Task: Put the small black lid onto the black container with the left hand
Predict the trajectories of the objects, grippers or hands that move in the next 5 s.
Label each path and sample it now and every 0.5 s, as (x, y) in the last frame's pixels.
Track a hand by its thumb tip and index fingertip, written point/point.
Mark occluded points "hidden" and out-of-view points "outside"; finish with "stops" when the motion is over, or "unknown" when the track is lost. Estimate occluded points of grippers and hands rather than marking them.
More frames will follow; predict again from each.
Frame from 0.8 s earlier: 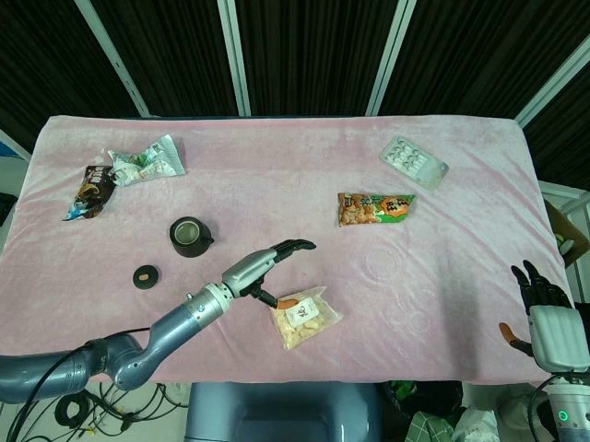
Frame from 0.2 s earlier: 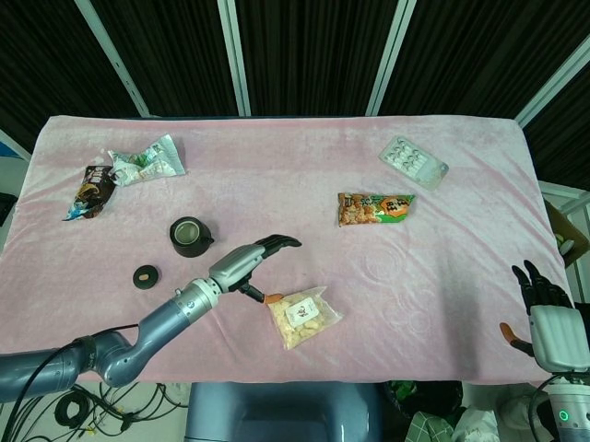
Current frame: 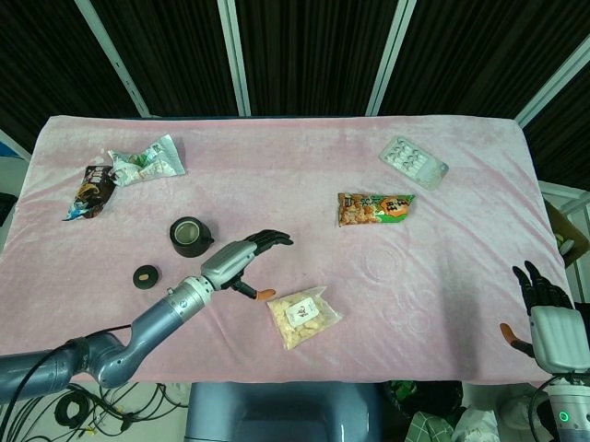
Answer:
small black lid: (146, 277) (146, 277) (146, 277) (146, 277) (146, 277) (146, 277) (146, 276) (146, 275) (143, 271) (147, 246) (170, 230)
left robot hand: (275, 292)/(293, 243) (229, 270)/(245, 233) (127, 281)/(132, 250) (132, 284)/(136, 261) (140, 283)/(143, 268) (143, 283)/(146, 271) (144, 281)/(145, 271) (145, 279)/(145, 272) (141, 275)/(142, 267) (145, 250)/(145, 242) (167, 233)/(169, 225)

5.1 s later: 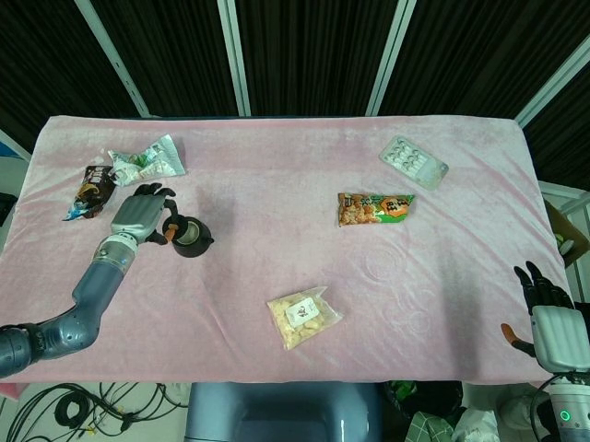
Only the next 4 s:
small black lid: (175, 227) (176, 229) (185, 228) stops
left robot hand: (172, 230)/(174, 222) (174, 232)/(176, 225) (183, 229)/(186, 222) (186, 232)/(187, 225) (183, 234)/(185, 226) (183, 235)/(185, 227) (184, 235)/(186, 217) (173, 242)/(178, 188) (121, 280)/(124, 224)

